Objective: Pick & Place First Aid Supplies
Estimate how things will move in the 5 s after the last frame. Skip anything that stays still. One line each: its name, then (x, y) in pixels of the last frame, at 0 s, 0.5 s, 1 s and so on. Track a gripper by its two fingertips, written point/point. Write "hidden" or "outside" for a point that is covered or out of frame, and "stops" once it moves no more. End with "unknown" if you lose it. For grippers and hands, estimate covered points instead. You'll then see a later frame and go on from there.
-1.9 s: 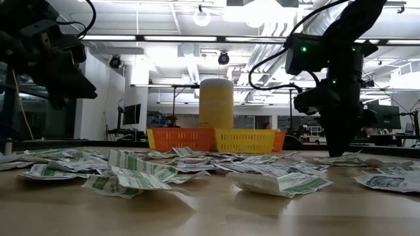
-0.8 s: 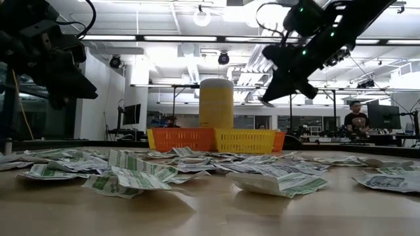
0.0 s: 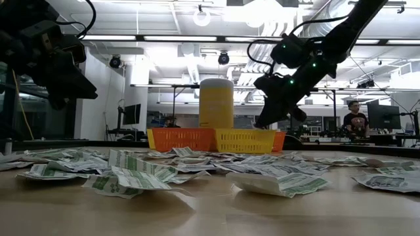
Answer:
white and green bandage packet: (287, 157) (287, 157) (287, 157) (287, 157) (287, 157) (287, 157) (284, 154) (278, 121) (270, 104) (263, 120) hidden
robot's right gripper: (257, 126)/(258, 126) (256, 123)/(263, 128) (287, 122)/(296, 129) (298, 129)/(312, 137) (289, 145)/(305, 153) (285, 153)/(297, 159) (290, 154)/(290, 155) (284, 104)/(284, 104) (282, 96)/(282, 96) (266, 117)/(266, 117) (264, 126)/(266, 126)

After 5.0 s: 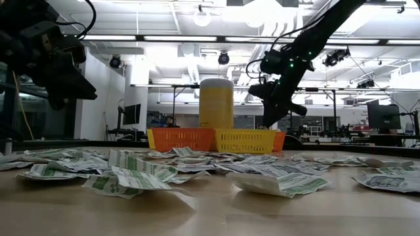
white and green bandage packet: (305, 159) (305, 159) (305, 159) (305, 159) (306, 159) (308, 159) (309, 159) (301, 133) (283, 107) (266, 105) (256, 122)
robot's right gripper: (264, 125)/(266, 127) (275, 113)/(284, 116) (306, 112)/(309, 116) (315, 130)/(303, 129) (296, 146)/(282, 143) (307, 162)/(292, 160) (305, 163)/(304, 162) (295, 125)/(294, 125) (285, 98)/(285, 98) (272, 101)/(272, 101) (263, 121)/(263, 121)

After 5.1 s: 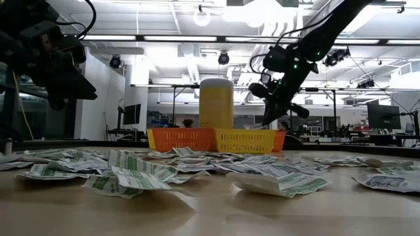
white and green bandage packet: (340, 161) (340, 161) (340, 161) (340, 161) (340, 161) (340, 161) (340, 161) (338, 160) (320, 152) (280, 124) (261, 100)
robot's right gripper: (263, 124)/(263, 124) (261, 123)/(268, 126) (279, 112)/(290, 116) (308, 119)/(319, 125) (336, 142)/(349, 151) (342, 148)/(355, 156) (337, 156)/(348, 163) (341, 159)/(344, 161) (319, 146)/(319, 146) (285, 108)/(285, 108) (266, 85)/(266, 85)

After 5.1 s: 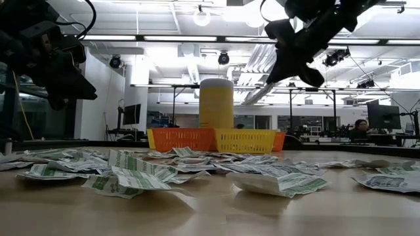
white and green bandage packet: (258, 95) (264, 106) hidden hidden hidden hidden hidden hidden hidden hidden hidden
white and green bandage packet: (344, 164) (344, 164) (344, 164) (344, 164) (344, 164) (344, 164) (344, 164) (344, 164) (345, 164) (351, 164) (364, 161)
robot's right gripper: (266, 83)/(266, 83) (271, 95)/(271, 95) (258, 116)/(258, 116) (255, 121)/(259, 124) (276, 114)/(286, 116) (303, 115)/(312, 119) (338, 132)/(347, 139) (359, 142)/(369, 150) (353, 161)/(364, 169) (360, 169)/(364, 171) (357, 165)/(357, 165)

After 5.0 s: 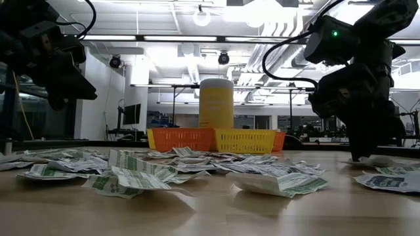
white and green bandage packet: (364, 161) (327, 138) (291, 114) (269, 103) (256, 116) (248, 126) hidden hidden hidden hidden hidden
robot's right gripper: (357, 165)/(357, 165) (306, 116)/(306, 116) (279, 93)/(279, 93) (280, 98)/(280, 98) (263, 111)/(263, 111) (259, 122)/(260, 123) (249, 116)/(257, 122) (283, 103)/(282, 109) (359, 110)/(345, 119) (407, 140)/(382, 147) (416, 169)/(387, 171)

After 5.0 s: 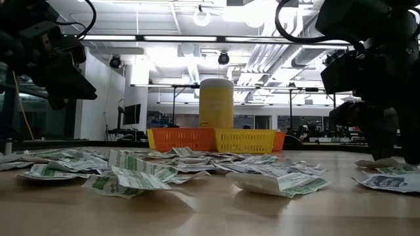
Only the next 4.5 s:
crumpled white bandage packet: (379, 163) (367, 161) (328, 146) (270, 107) (254, 109) (241, 124) hidden hidden hidden hidden
robot's right gripper: (416, 169)/(387, 171) (380, 177)/(377, 176) (321, 143)/(321, 143) (267, 106)/(267, 106) (252, 110)/(252, 110) (240, 122)/(240, 122) (242, 124)/(246, 126) (240, 115)/(242, 118) (251, 139)/(247, 137) (250, 158)/(245, 155)

